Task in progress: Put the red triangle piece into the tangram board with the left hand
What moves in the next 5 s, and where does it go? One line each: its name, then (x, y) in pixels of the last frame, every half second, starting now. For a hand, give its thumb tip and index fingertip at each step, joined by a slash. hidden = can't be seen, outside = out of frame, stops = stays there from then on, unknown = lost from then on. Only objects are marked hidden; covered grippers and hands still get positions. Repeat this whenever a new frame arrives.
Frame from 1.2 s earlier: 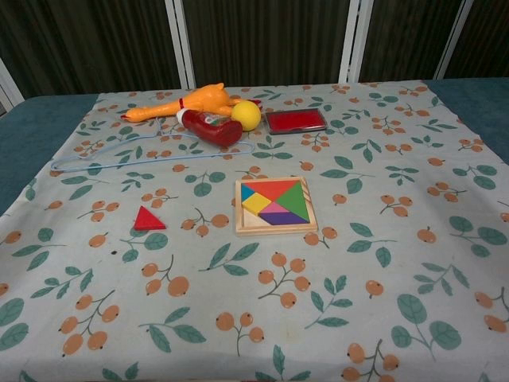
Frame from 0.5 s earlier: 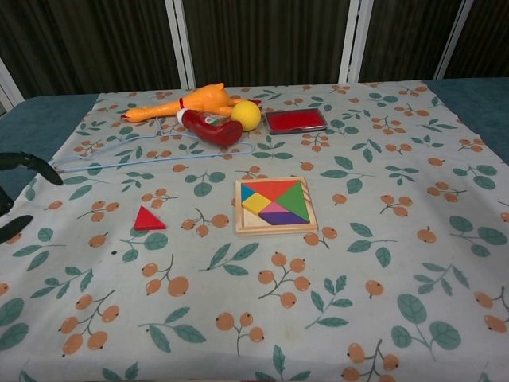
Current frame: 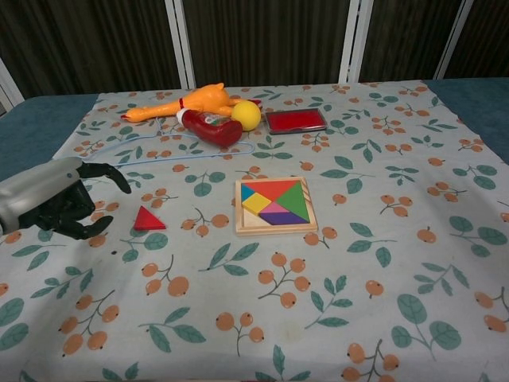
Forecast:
red triangle piece: (148, 220) (148, 220) (148, 220) (148, 219) (147, 221) (146, 219) (161, 204) (209, 192) (241, 208) (250, 211) (252, 214)
left robot hand: (111, 218)/(130, 192) (134, 225)/(149, 199) (139, 230)/(152, 208) (141, 231)/(153, 211) (145, 231)/(155, 214) (146, 228)/(154, 212) (159, 213)/(168, 196) (208, 201)/(216, 185) (241, 217)/(247, 200) (249, 220)/(256, 204) (252, 224)/(258, 208)

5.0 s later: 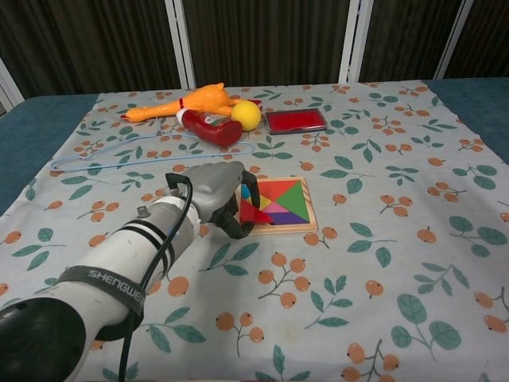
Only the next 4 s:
left robot hand: (252, 224)/(258, 208) (251, 224)/(257, 208) (251, 224)/(257, 208) (252, 224)/(259, 207) (250, 218)/(257, 202) (228, 218)/(236, 201) (227, 222)/(235, 205) (233, 227)/(241, 209) (217, 210)/(230, 183)

